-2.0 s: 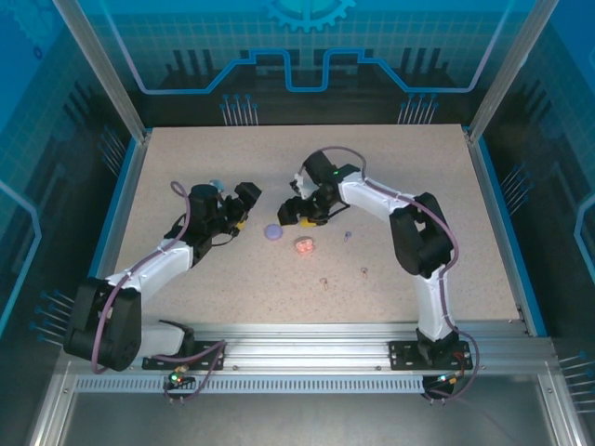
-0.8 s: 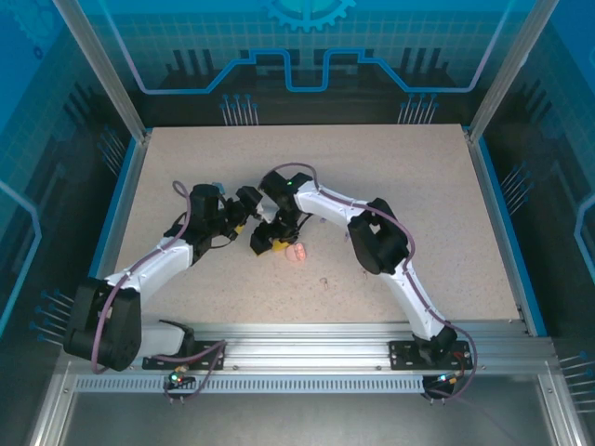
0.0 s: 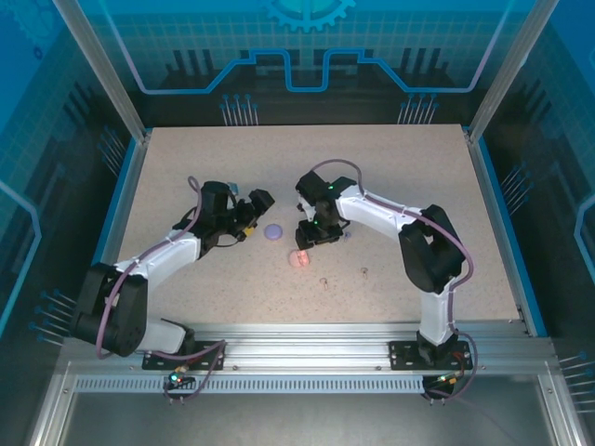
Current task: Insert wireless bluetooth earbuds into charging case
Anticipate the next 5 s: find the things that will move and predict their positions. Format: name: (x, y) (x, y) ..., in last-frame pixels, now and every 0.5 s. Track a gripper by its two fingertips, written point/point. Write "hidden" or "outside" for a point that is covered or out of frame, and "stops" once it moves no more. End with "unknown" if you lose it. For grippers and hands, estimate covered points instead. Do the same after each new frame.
pink round charging case: (298, 258) (298, 257) (298, 258) (297, 260) (297, 260) (297, 259) (297, 259) (300, 254) (304, 238) (307, 223) (305, 223)
robot's left gripper: (254, 219)/(272, 200) (256, 219)/(274, 200) (257, 219)/(275, 200) (257, 219)/(275, 200) (257, 219)/(275, 200) (257, 219)/(275, 200) (257, 219)/(275, 200) (257, 219)/(276, 201) (273, 223)/(290, 212) (294, 221)/(307, 215) (297, 224)/(305, 220)
robot's right gripper: (304, 243)/(319, 240) (306, 251)/(316, 248) (305, 252)/(315, 249) (303, 256)/(311, 254) (304, 258)/(313, 255) (305, 258)/(314, 255) (306, 257)/(312, 255) (308, 255)/(308, 255) (315, 232)/(315, 232) (314, 217)/(314, 217) (311, 218)/(311, 218)

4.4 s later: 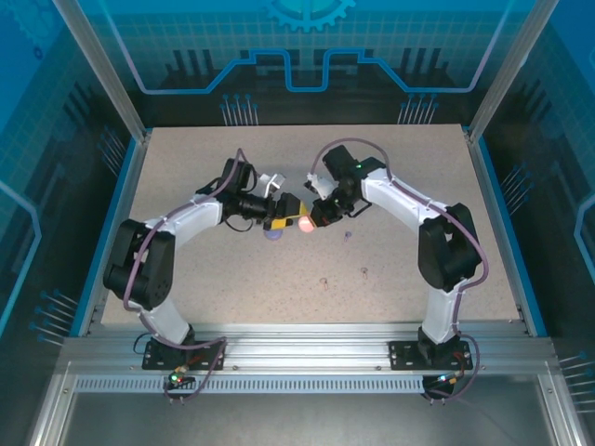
pink round charging case: (307, 223) (306, 223) (304, 223) (304, 223) (305, 223) (293, 229) (277, 211) (271, 204) (267, 199) stops
robot's left gripper: (292, 220)/(306, 213) (297, 223)/(305, 219) (299, 226)/(306, 222) (302, 228)/(307, 225) (303, 227)/(305, 226) (292, 232)/(295, 232) (280, 212)/(284, 214) (263, 198)/(268, 200) stops
robot's right gripper: (316, 219)/(316, 219) (311, 218)/(311, 218) (311, 218)/(311, 218) (311, 218)/(311, 218) (310, 218)/(314, 217) (334, 195)/(352, 195) (321, 259)/(341, 255) (322, 280)/(337, 275) (317, 278)/(328, 274) stops

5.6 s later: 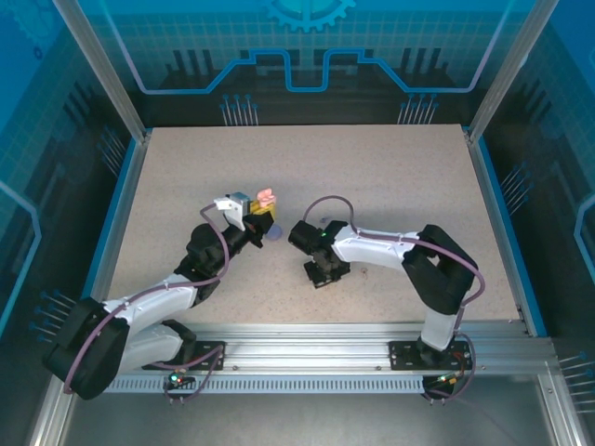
pink round charging case: (266, 198) (274, 202) (287, 194) (300, 186) (312, 179) (315, 181) (314, 180) (314, 180) (314, 180) (313, 179) (309, 182)
robot's left gripper: (265, 199)/(270, 202) (274, 206)/(279, 209) (300, 204)/(304, 209) (308, 185)/(313, 191) (311, 177)/(316, 183) (313, 179)/(318, 185) (312, 178)/(317, 184) (312, 179)/(317, 184) (312, 180)/(316, 186) (311, 178)/(315, 184) (306, 181)/(311, 187)
robot's right gripper: (323, 276)/(325, 275) (326, 235)/(329, 234) (321, 172)/(324, 172) (330, 156)/(333, 154) (323, 166)/(327, 164) (323, 169)/(326, 168) (322, 168)/(325, 167) (320, 170)/(322, 169) (313, 179)/(326, 171) (333, 170)/(353, 162) (357, 214)/(378, 221)

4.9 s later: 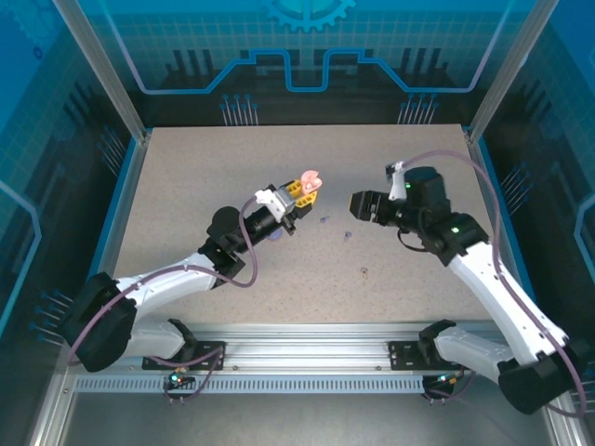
pink wireless earbud: (364, 272) (364, 272) (364, 272) (364, 272) (365, 272) (365, 272) hidden hidden hidden hidden (334, 161)
robot's right gripper: (356, 194)/(377, 199) (351, 250)/(369, 252) (356, 261)/(369, 262) (361, 268)/(372, 268) (360, 268)/(370, 268) (361, 268)/(368, 268) (364, 267)/(367, 267) (352, 240)/(354, 240) (355, 178)/(357, 179) (355, 139)/(358, 139) (342, 148)/(344, 147)

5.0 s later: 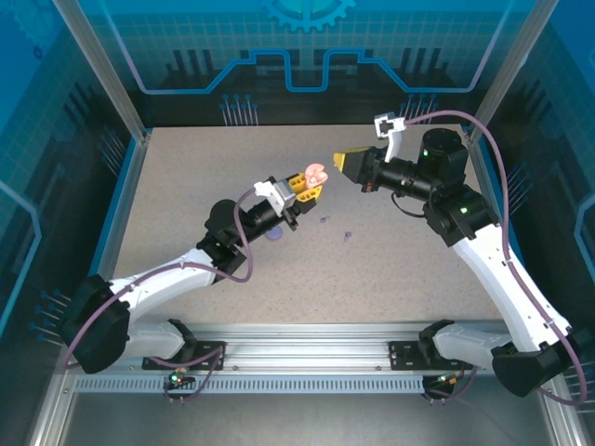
pink wireless earbud: (334, 161) (327, 167) (321, 173) (320, 179) (322, 181) (321, 181) (321, 181) (323, 182) (324, 183) stops
robot's right gripper: (340, 149)/(342, 148) (327, 161)/(329, 161) (326, 162)/(327, 162) (326, 168)/(328, 167) (328, 169)/(330, 168) (327, 170)/(328, 169) (326, 171)/(327, 170) (330, 169)/(331, 169) (330, 169)/(332, 168) (329, 175)/(330, 175) (327, 177)/(329, 177)

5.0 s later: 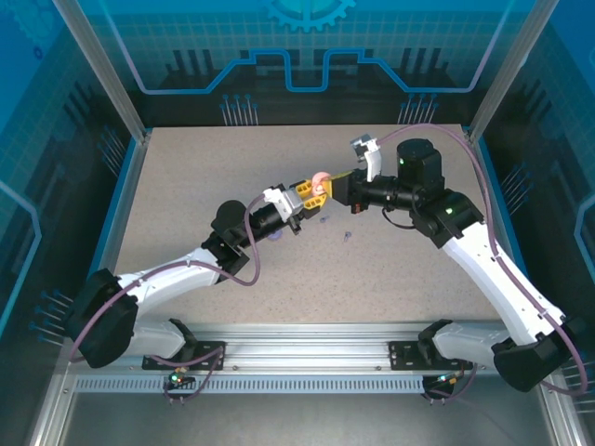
pink round charging case: (321, 184) (321, 184) (320, 182) (321, 185) (321, 192) (303, 187) (279, 178) (276, 202) (274, 202) hidden hidden
robot's left gripper: (319, 182)/(323, 188) (319, 183)/(323, 189) (318, 180)/(323, 186) (318, 183)/(322, 190) (318, 191)/(322, 197) (315, 191)/(320, 196) (272, 175)/(277, 174) (281, 193)/(285, 191) (272, 200)/(277, 196) (251, 207)/(263, 199) (215, 207)/(238, 190)
robot's right gripper: (328, 177)/(329, 177) (324, 179)/(331, 176) (326, 175)/(341, 173) (341, 130)/(359, 133) (312, 166)/(329, 168) (330, 186)/(347, 187) (345, 189)/(363, 195) (328, 200)/(347, 204) (314, 208)/(334, 210) (305, 204)/(326, 205) (277, 201)/(299, 200)

